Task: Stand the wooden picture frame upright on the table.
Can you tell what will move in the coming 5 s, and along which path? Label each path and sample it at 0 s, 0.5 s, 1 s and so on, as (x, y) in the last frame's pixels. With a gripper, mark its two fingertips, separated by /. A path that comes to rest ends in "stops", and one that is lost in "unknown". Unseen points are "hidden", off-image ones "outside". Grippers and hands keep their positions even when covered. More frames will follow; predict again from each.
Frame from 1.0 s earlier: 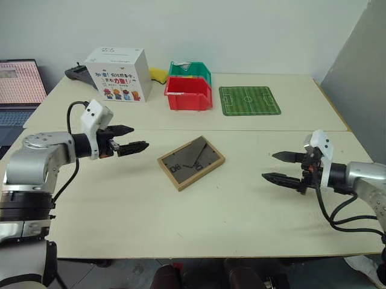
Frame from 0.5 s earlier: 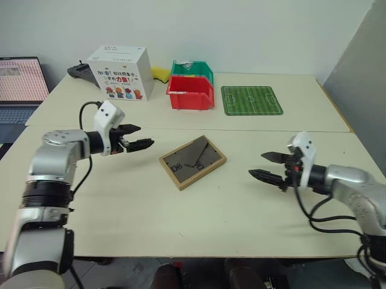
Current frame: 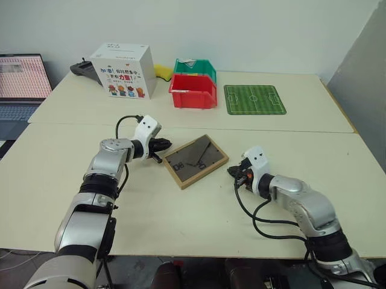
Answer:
wooden picture frame: (193, 161) (195, 163) (197, 169) (198, 172) (195, 172) (192, 170) (188, 166) (186, 155) (186, 149) (188, 155) (189, 155)
left gripper: (171, 144)/(171, 142) (176, 158)/(175, 155) (176, 179)/(175, 177) (173, 183)/(170, 180) (176, 183)/(173, 184) (182, 184)/(179, 187) (187, 184)/(183, 188) (191, 179)/(187, 184) (189, 175)/(186, 180) (190, 181)/(186, 185) (193, 180)/(188, 184)
right gripper: (227, 170)/(229, 169) (217, 164)/(219, 162) (217, 166)/(218, 164) (226, 167)/(227, 165) (217, 164)/(218, 162) (213, 161)/(214, 159) (211, 150)/(214, 147) (202, 138)/(206, 131) (183, 148)/(195, 132) (192, 163)/(207, 140) (239, 154)/(246, 129)

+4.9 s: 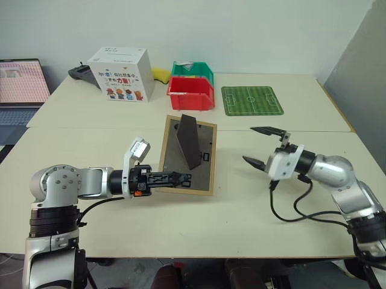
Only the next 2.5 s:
wooden picture frame: (188, 155) (193, 155) (197, 156) (196, 158) (189, 138) (188, 149)
left gripper: (192, 180)/(188, 184) (196, 179)/(191, 183) (200, 179)/(194, 183) (185, 163)/(180, 168) (156, 163)/(138, 153) (162, 174)/(144, 160)
right gripper: (242, 157)/(250, 128) (227, 145)/(232, 133) (213, 135)/(217, 137) (216, 139)/(220, 141) (203, 159)/(207, 149) (195, 174)/(198, 165)

